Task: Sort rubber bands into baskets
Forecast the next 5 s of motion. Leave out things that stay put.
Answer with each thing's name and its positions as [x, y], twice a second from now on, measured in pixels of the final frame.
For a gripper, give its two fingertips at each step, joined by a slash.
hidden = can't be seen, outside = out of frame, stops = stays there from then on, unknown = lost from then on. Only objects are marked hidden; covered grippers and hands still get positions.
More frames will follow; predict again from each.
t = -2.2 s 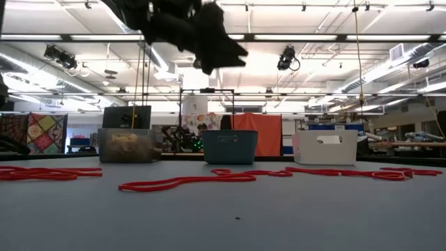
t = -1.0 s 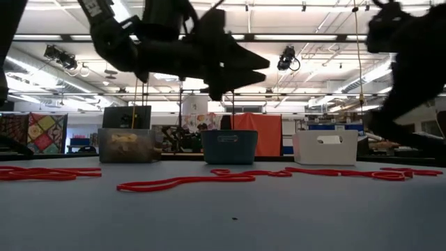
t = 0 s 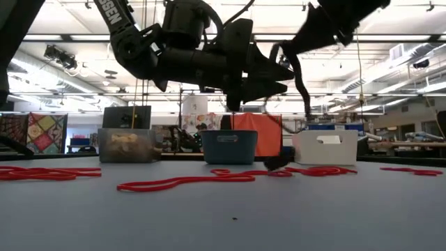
long black rubber band: [291, 94] [280, 101] [268, 108] [256, 114] [248, 120] [240, 125] [232, 130] [225, 130] [218, 129] [213, 127] [208, 125]
looped black rubber band: [279, 162] [282, 163] [285, 165] [289, 167] stops
red rubber band: [252, 172] [247, 172] [242, 172] [238, 172] stops
robot's left gripper: [287, 87]/[294, 75] [291, 81]/[291, 80] [271, 90]/[271, 90] [252, 95]/[252, 95] [242, 117]/[242, 117] [240, 120]/[241, 120] [234, 129]/[235, 129] [235, 129]/[236, 129] [236, 128]/[238, 127] [227, 122]/[239, 116] [214, 118]/[227, 115]
robot's right gripper: [286, 55]/[287, 56] [282, 54]/[283, 54] [296, 72]/[300, 75] [313, 97]/[320, 100] [309, 103]/[314, 106] [303, 106]/[308, 105] [303, 131]/[306, 130] [295, 143]/[295, 143] [288, 138]/[289, 139] [291, 132]/[292, 133] [363, 114]/[362, 115]

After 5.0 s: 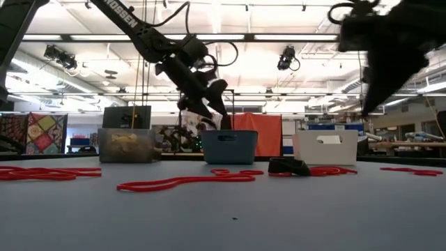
long black rubber band: [208, 125] [203, 128] [202, 130] [202, 130] [204, 128] [213, 116] [227, 109] [228, 123] hidden hidden hidden
robot's left gripper: [214, 118]/[227, 115] [225, 119]/[235, 112] [188, 119]/[193, 119] [191, 128]/[194, 131] [193, 134]/[194, 135] [217, 105]/[217, 105] [240, 89]/[240, 89] [229, 114]/[236, 112] [240, 114]/[247, 110] [278, 86]/[284, 77] [293, 78]/[300, 66]
robot's right gripper: [363, 114]/[362, 115] outside outside outside outside outside outside outside outside outside outside

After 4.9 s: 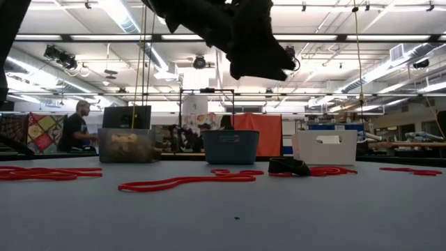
wide black rubber band: hidden hidden hidden hidden hidden [387, 88] [342, 75] [340, 63] [326, 72] [311, 81] [272, 112]
robot's left gripper: [286, 79]/[293, 68] [316, 86]/[323, 73] [323, 82]/[330, 68] [325, 79]/[332, 64] [327, 75]/[335, 59] [330, 70]/[337, 54] [332, 64]/[340, 49] [335, 59]/[335, 58] [332, 63]/[332, 63] [308, 78]/[308, 78] [270, 110]/[270, 110]
robot's right gripper: outside outside outside outside outside [389, 107]/[389, 107] [331, 88]/[331, 89] [328, 77]/[328, 77] [330, 84]/[334, 88] [346, 72]/[354, 84] [357, 90]/[361, 98]

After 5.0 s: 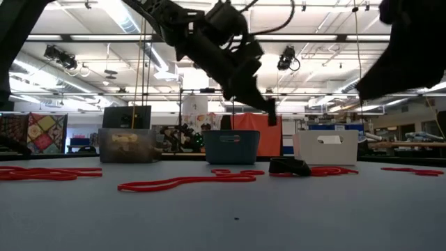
looped black rubber band: [289, 167] [289, 167] [289, 167] [288, 165] [285, 157] [282, 149] [279, 125] [273, 114] [267, 115] [253, 118] [228, 125]
wide black rubber band: [272, 112] [232, 129] [232, 133] [231, 137] hidden hidden hidden hidden hidden hidden hidden
robot's left gripper: [270, 110]/[270, 110] [232, 126]/[234, 125] [223, 129]/[231, 127] [234, 128]/[240, 127] [236, 126]/[241, 125] [245, 119]/[250, 114] [261, 113]/[262, 107] [263, 109]/[264, 106] [263, 107]/[263, 107] [248, 108]/[248, 108] [224, 120]/[226, 119]
robot's right gripper: [357, 90]/[361, 98] [331, 135]/[338, 135] [297, 143]/[304, 141] [291, 148]/[292, 148] [291, 162]/[293, 161] [286, 159]/[286, 159] [279, 114]/[279, 114] [276, 107]/[276, 107] [273, 104]/[276, 105] [275, 109]/[285, 112] [274, 112]/[283, 114]

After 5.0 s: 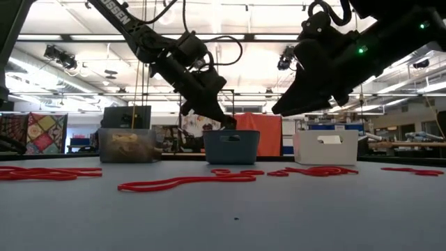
looped black rubber band: [228, 125] [229, 137] hidden hidden hidden hidden hidden hidden hidden hidden hidden
red rubber band: [59, 169] [59, 169] [59, 169] [59, 169] [60, 169] [61, 169] [114, 150] [148, 139] [168, 132] [219, 122] [270, 112]
robot's left gripper: [224, 120]/[226, 119] [218, 120]/[226, 116] [185, 99]/[189, 93] [126, 140]/[126, 134] [79, 171]/[75, 170] [82, 176]/[81, 176] [145, 116]/[145, 116] [165, 94]/[165, 94] [171, 86]/[171, 86] [163, 111]/[163, 106] [162, 115]/[163, 110]
robot's right gripper: [274, 112]/[283, 114] [264, 111]/[273, 117] [229, 103]/[232, 111] [186, 112]/[189, 119] [192, 120]/[193, 126] [192, 121]/[193, 125] [190, 116]/[191, 121] [176, 85]/[180, 95] [178, 94]/[178, 96] [212, 92]/[212, 92] [277, 62]/[277, 62]

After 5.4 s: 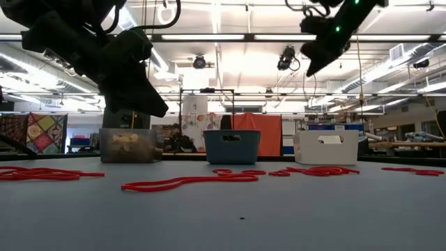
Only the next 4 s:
red rubber band: [40, 172] [40, 172] [40, 172] [40, 172] [40, 172] [40, 172] [49, 171] [77, 164] [153, 131]
robot's left gripper: [164, 115]/[167, 110] [165, 119]/[167, 114] [161, 121]/[166, 116] [115, 132]/[112, 125] [68, 166]/[66, 164] [76, 165]/[74, 164] [68, 183]/[66, 182] [117, 149]/[117, 149] [191, 67]/[191, 67]
robot's right gripper: [307, 76]/[308, 75] [322, 108]/[325, 106] [307, 97]/[316, 97] [296, 81]/[299, 89] [283, 88]/[285, 94] [282, 99]/[284, 103] [283, 97]/[284, 102] [278, 91]/[279, 96] [266, 85]/[266, 91]

